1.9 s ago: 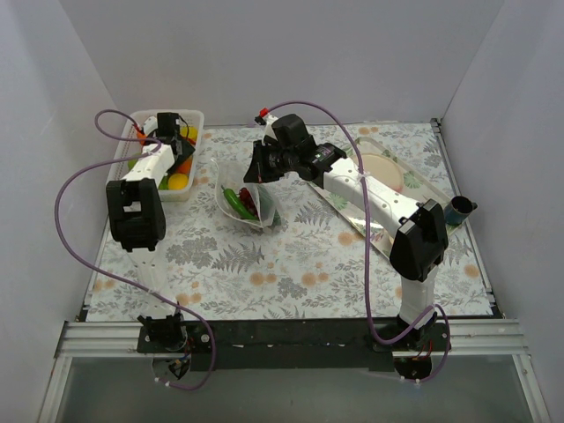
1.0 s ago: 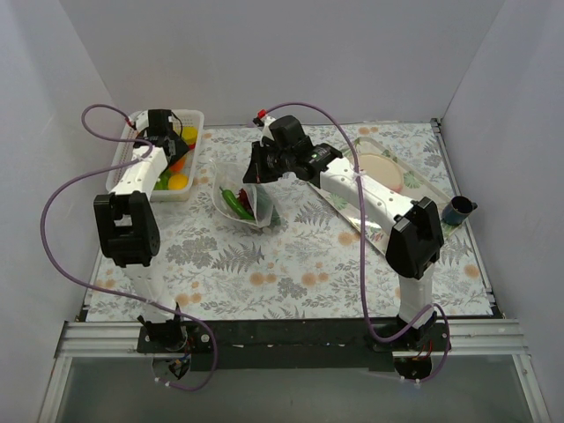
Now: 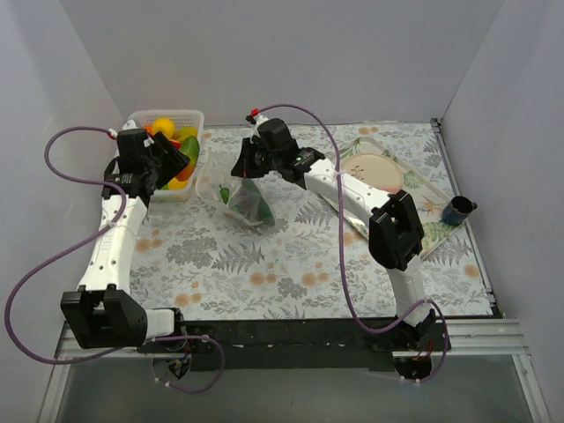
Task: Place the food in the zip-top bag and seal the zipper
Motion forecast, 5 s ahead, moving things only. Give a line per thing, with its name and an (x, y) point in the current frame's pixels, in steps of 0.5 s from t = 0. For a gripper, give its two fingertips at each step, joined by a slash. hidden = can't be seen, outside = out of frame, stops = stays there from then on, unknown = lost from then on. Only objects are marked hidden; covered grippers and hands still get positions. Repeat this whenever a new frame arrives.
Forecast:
clear zip-top bag: (234, 195) (237, 198) (239, 199) (239, 199) (232, 193) (241, 192) (247, 202) stops
green and orange mango: (187, 159) (201, 168) (207, 175) (209, 179) (235, 193) (238, 191) (244, 202) stops
robot's left gripper: (173, 172)/(187, 159) (189, 180)/(200, 168) (193, 188)/(204, 175) (195, 194)/(208, 178) (185, 176)/(204, 155) (154, 163)/(173, 144) (132, 174)/(154, 157) (126, 187)/(149, 172) (128, 193)/(147, 182) (126, 184)/(146, 170) (123, 175)/(143, 161)
robot's right gripper: (232, 173)/(232, 173) (224, 175)/(224, 175) (222, 165)/(222, 165) (224, 165)/(224, 165) (228, 165)/(228, 165) (244, 160)/(244, 160) (244, 172)/(244, 172) stops

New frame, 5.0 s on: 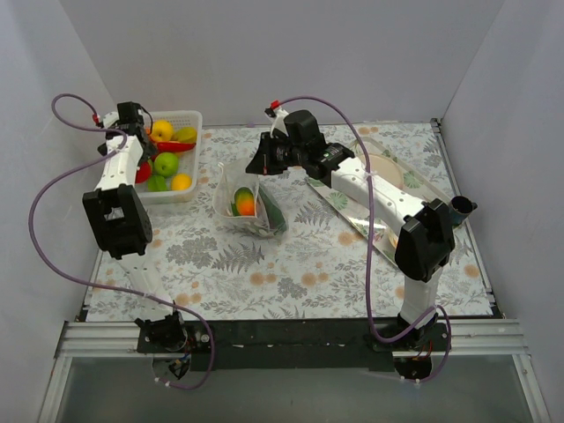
red tomato: (142, 172) (159, 162) (213, 170) (224, 178) (227, 187) (230, 199) (231, 208) (234, 212) stops
robot's left gripper: (123, 175)/(143, 161) (144, 166)/(165, 148) (201, 171)/(222, 155) (213, 179)/(233, 163) (217, 189)/(237, 174) (212, 160)/(238, 143) (161, 163)/(181, 143) (149, 161)/(168, 145) (147, 154)/(163, 137) (140, 166)/(156, 150) (150, 173)/(168, 157)

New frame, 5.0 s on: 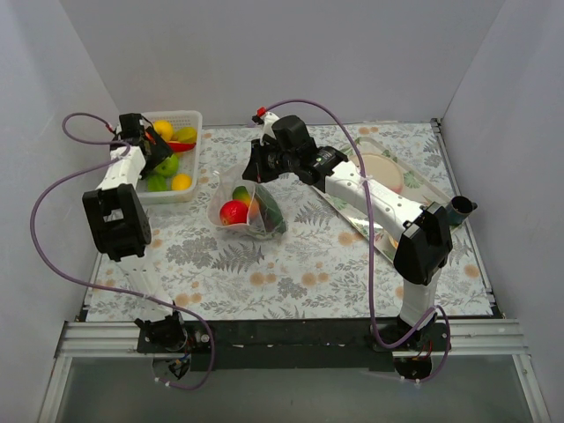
yellow lemon: (181, 182) (181, 183) (181, 184) (181, 185) (180, 184) (180, 186) (178, 186) (170, 170) (191, 165) (214, 173) (235, 194)
green apple: (167, 164) (170, 164) (177, 164) (183, 165) hidden hidden (184, 166) (181, 169) (183, 169) (184, 168) hidden
robot's left gripper: (150, 173)/(168, 157) (162, 186)/(183, 172) (164, 192)/(186, 181) (169, 192)/(188, 181) (167, 192)/(192, 180) (168, 196)/(191, 186) (168, 195)/(188, 186) (157, 173)/(177, 163) (175, 165)/(196, 154) (207, 171)/(226, 161) (226, 190)/(246, 182)

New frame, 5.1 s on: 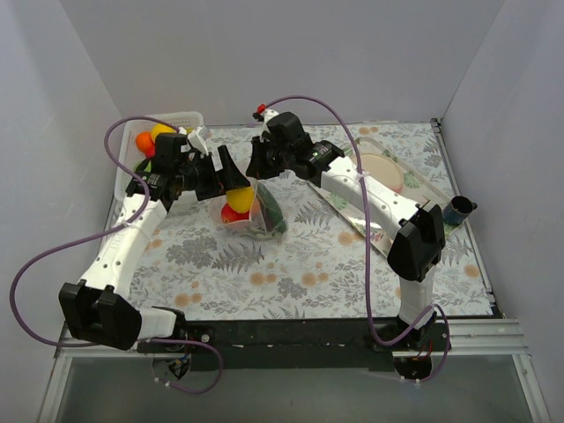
clear zip-top bag: (248, 204) (248, 203) (259, 196) (257, 198) stops
green and orange mango: (248, 202) (246, 197) (257, 188) (253, 190) (252, 197) stops
red tomato: (235, 213) (237, 215) (248, 206) (245, 211) (246, 219) (245, 218) (244, 218) (245, 216) stops
yellow lemon: (240, 198) (244, 213) (262, 208) (258, 210) (261, 216) (259, 215) (258, 215) (259, 213) stops
yellow bell pepper: hidden hidden (175, 150) (176, 150) (176, 150) hidden hidden hidden hidden (234, 176) (242, 184)
robot's left gripper: (226, 191)/(249, 183) (205, 169)/(233, 157) (162, 174)/(184, 153) (155, 159)/(172, 141) (164, 161)/(180, 145) (171, 157)/(185, 145) (167, 149)/(180, 138) (161, 127)/(175, 115) (197, 151)/(210, 142) (228, 181)/(242, 175) (236, 189)/(250, 183)
robot's right gripper: (248, 173)/(248, 173) (250, 171)/(250, 171) (267, 164)/(267, 164) (257, 162)/(257, 162) (254, 171)/(254, 171) (254, 170)/(254, 170) (254, 171)/(254, 171) (257, 168)/(257, 168) stops

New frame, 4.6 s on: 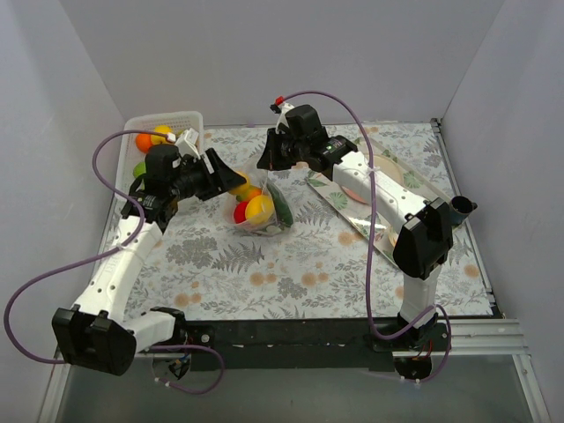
green and orange mango: (250, 194) (251, 194) (251, 195) (254, 198) stops
yellow lemon: (259, 210) (258, 209) (257, 208) (258, 214) (265, 222) stops
yellow bell pepper: (238, 182) (243, 185) (248, 187) (247, 190) (251, 195) stops
round green cabbage: (144, 171) (144, 171) (144, 171) (145, 171) (145, 171) (145, 171) (146, 171) (147, 171) (148, 169) (148, 158) (168, 153)
robot's left gripper: (231, 185)/(244, 179) (236, 190)/(251, 184) (235, 193)/(257, 182) (209, 157)/(236, 142) (143, 157)/(164, 133) (142, 179)/(157, 159) (131, 174)/(145, 155) (136, 181)/(151, 161) (140, 176)/(151, 162) (135, 161)/(147, 146) (164, 160)/(177, 146)
robot's right gripper: (259, 165)/(259, 165) (259, 164)/(259, 164) (259, 164)/(259, 164) (260, 172)/(260, 172) (268, 184)/(268, 184) (267, 186)/(267, 186) (268, 186)/(268, 186) (268, 185)/(268, 185) (269, 185)/(269, 185) (268, 185)/(268, 185) (264, 180)/(264, 180)

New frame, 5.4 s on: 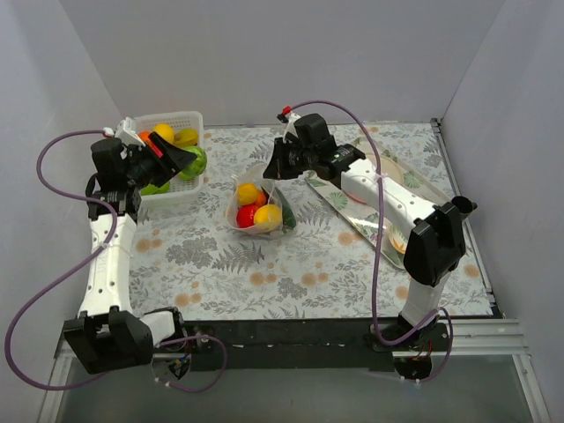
clear zip-top bag: (259, 203) (260, 201) (261, 201) (263, 198) (265, 195) (267, 195) (259, 191) (281, 186) (258, 197) (249, 202) (244, 206)
green and orange mango: (256, 198) (256, 197) (258, 196) (261, 192) (264, 189) (266, 189) (255, 183) (283, 178) (260, 185) (251, 191) (247, 196)
red tomato: (248, 217) (248, 216) (248, 214) (249, 213) hidden hidden (249, 187) (279, 188) (255, 199) (247, 204) (242, 208)
yellow lemon: (268, 218) (267, 216) (268, 214) (271, 212) (271, 209) (273, 209) (270, 208) (300, 208) (264, 229) (250, 234) (242, 238)
yellow bell pepper: (248, 194) hidden hidden (251, 184) (255, 181) (257, 181) (256, 168) (267, 169) (249, 175) (242, 178) (237, 181)
round green cabbage: (193, 160) (232, 181) (252, 194) (248, 198) (245, 200) (247, 200) (261, 184) (279, 201) (259, 211) (253, 215) (250, 219)
robot's left gripper: (182, 166)/(195, 155) (227, 184)/(239, 178) (243, 193)/(265, 184) (220, 179)/(236, 174) (224, 201)/(232, 198) (225, 205)/(233, 202) (239, 179)/(241, 179) (250, 194)/(252, 194) (251, 184)/(253, 183) (243, 186)/(245, 184) (245, 191)/(246, 189)
robot's right gripper: (265, 174)/(265, 174) (263, 171)/(263, 171) (265, 169)/(265, 169) (273, 166)/(273, 166) (273, 164)/(273, 164) (273, 164)/(273, 164) (274, 165)/(274, 165) (273, 161)/(273, 161) (264, 172)/(264, 172) (248, 184)/(248, 184) (252, 193)/(254, 192)

